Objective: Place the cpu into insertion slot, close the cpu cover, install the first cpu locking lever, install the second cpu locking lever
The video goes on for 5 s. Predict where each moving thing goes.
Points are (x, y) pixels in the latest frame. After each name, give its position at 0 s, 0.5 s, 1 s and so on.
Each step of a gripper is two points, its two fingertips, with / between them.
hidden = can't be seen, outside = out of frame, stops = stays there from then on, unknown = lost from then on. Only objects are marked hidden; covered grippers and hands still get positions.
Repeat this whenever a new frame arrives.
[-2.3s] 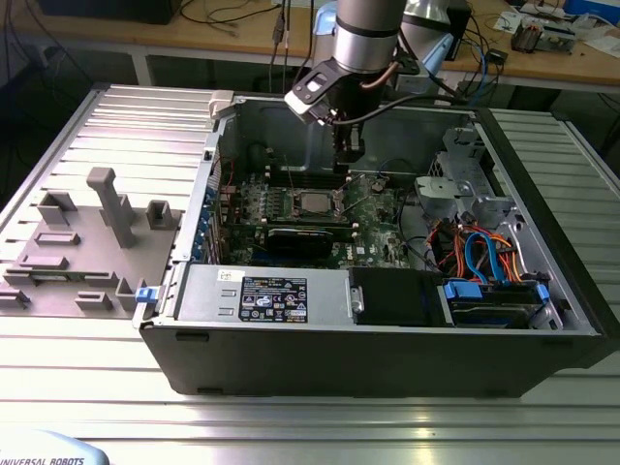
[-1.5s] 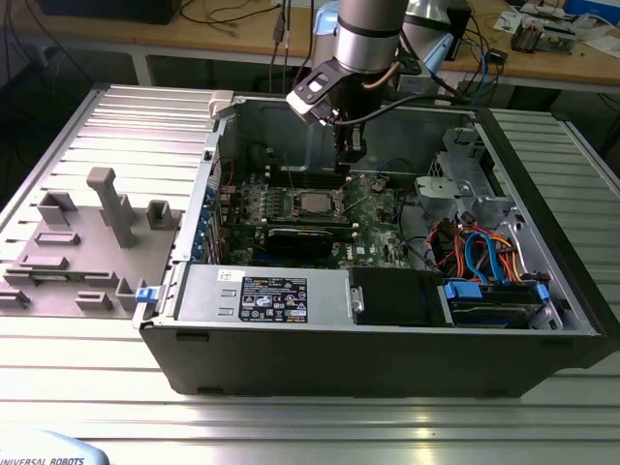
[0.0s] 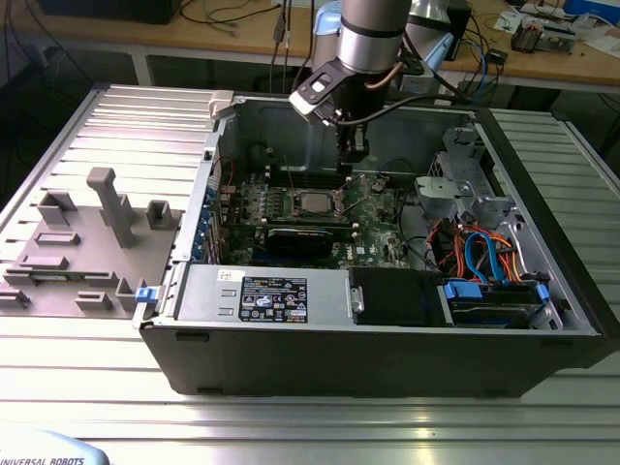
gripper: (343, 173)/(343, 170) (344, 173)/(343, 170) (345, 173)/(344, 170) (345, 173)/(345, 170) (346, 173)/(346, 170) (347, 173)/(346, 170) (348, 173)/(347, 170) (350, 173)/(349, 171) (353, 173)/(352, 171) (357, 174)/(357, 171) (358, 174)/(357, 171)

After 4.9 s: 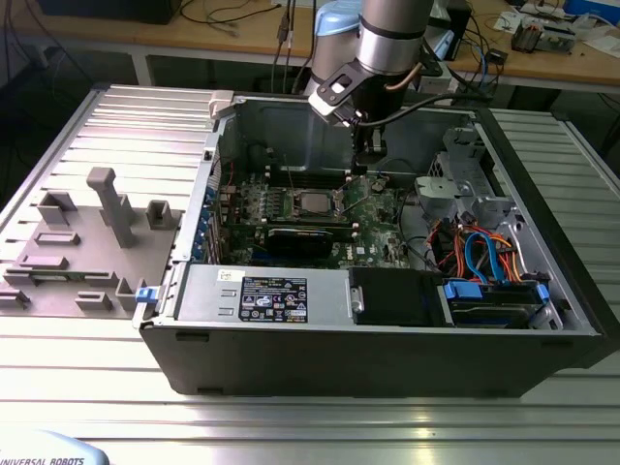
gripper: (358, 174)/(357, 171) (358, 174)/(357, 171) (363, 174)/(363, 172) (370, 176)/(370, 174) (381, 181)/(380, 178) (381, 185)/(381, 182) (380, 189)/(379, 186) (376, 189)/(375, 186) stops

